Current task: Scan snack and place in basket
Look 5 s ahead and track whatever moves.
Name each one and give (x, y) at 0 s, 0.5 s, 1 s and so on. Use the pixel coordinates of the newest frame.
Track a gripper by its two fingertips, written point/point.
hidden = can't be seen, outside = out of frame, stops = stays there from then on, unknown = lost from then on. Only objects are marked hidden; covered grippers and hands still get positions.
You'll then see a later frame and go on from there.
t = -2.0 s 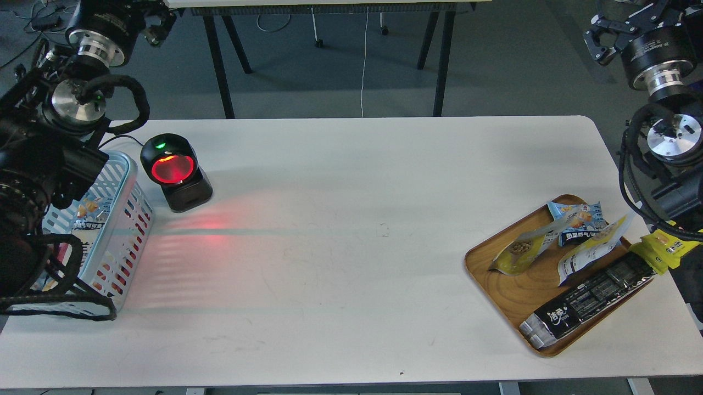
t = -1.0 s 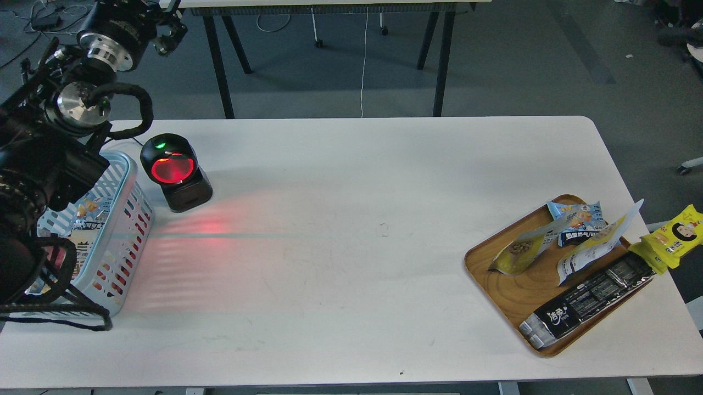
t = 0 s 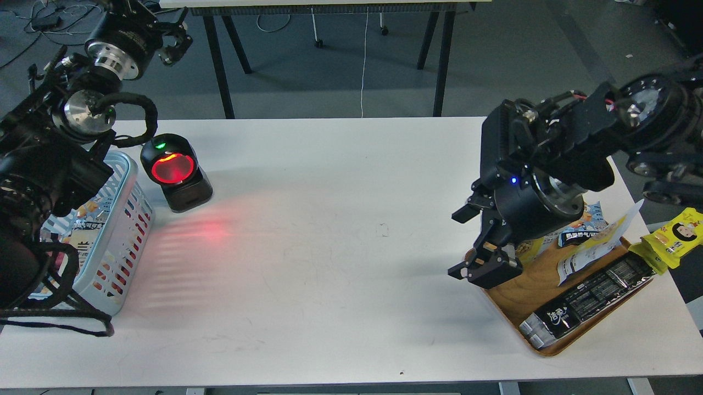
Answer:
yellow and white snack pouch: (527, 247) (527, 247) (527, 247) (524, 238) (495, 192) (416, 178) (354, 213) (322, 218) (330, 227) (341, 223) (342, 222)
robot's left gripper: outside/(187, 16) outside/(188, 25) outside/(186, 29) outside/(185, 32) outside/(185, 31) outside/(182, 30) outside/(181, 30) outside/(181, 32) outside/(180, 33) outside/(175, 28) outside
robot's right gripper: (448, 271)/(453, 220) (534, 259)/(531, 213) (531, 238)/(531, 225) (538, 226)/(538, 226) (514, 179)/(514, 179) (423, 169)/(423, 169) (368, 195)/(368, 195) (334, 205)/(334, 205) (336, 212)/(335, 209) (335, 206)/(335, 174) (347, 76)/(376, 53)

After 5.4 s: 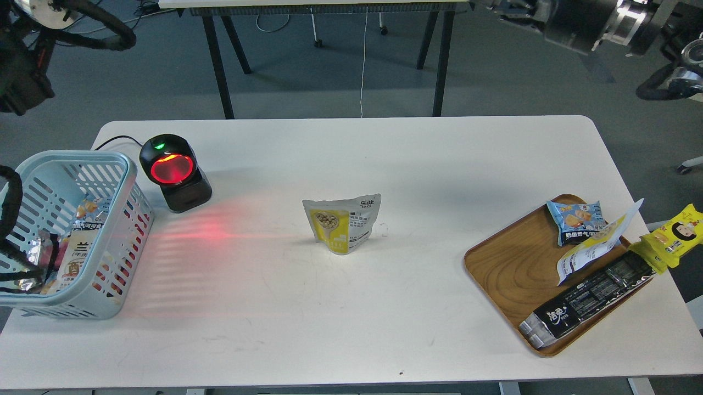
yellow and white snack pouch: (343, 222) (343, 222) (343, 222) (343, 222) (344, 220) (315, 204) (273, 190) (234, 179) (227, 175) (217, 177) (209, 189)
robot's left gripper: outside outside (409, 171)/(382, 133) (343, 219)/(331, 184) (340, 208)/(339, 204) (320, 192)/(320, 191) (247, 173)/(247, 173) (217, 161)/(217, 161) (210, 157)/(210, 157) (201, 152)/(201, 152) (191, 178)/(191, 178)
robot's right gripper: outside outside outside/(606, 33) outside/(604, 33) outside/(604, 35) outside/(609, 33) outside/(613, 32) outside/(612, 32) outside/(616, 28) stops

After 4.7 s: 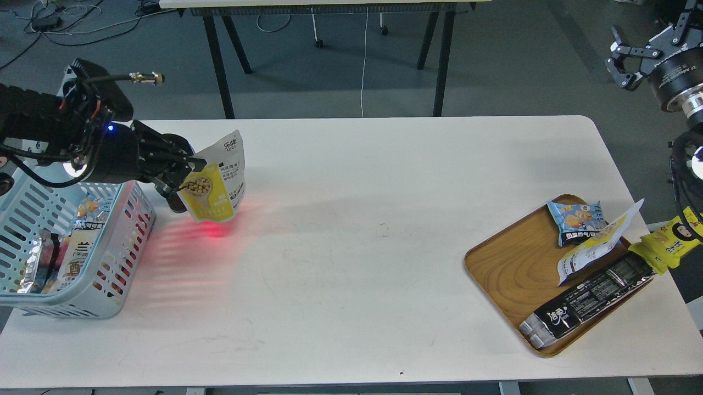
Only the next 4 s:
yellow and white snack pouch: (212, 180) (208, 196) (214, 182) (163, 146) (67, 121) (34, 187) (23, 240) stops
robot's left gripper: (196, 166)/(196, 166) (191, 177)/(191, 177) (195, 163)/(195, 163) (141, 117)/(141, 117) (23, 103)/(23, 103) outside (46, 128)/outside outside outside
robot's right gripper: outside/(617, 28) outside/(617, 28) outside/(620, 23) outside/(620, 23) outside/(614, 26) outside/(612, 26) outside/(615, 24) outside outside

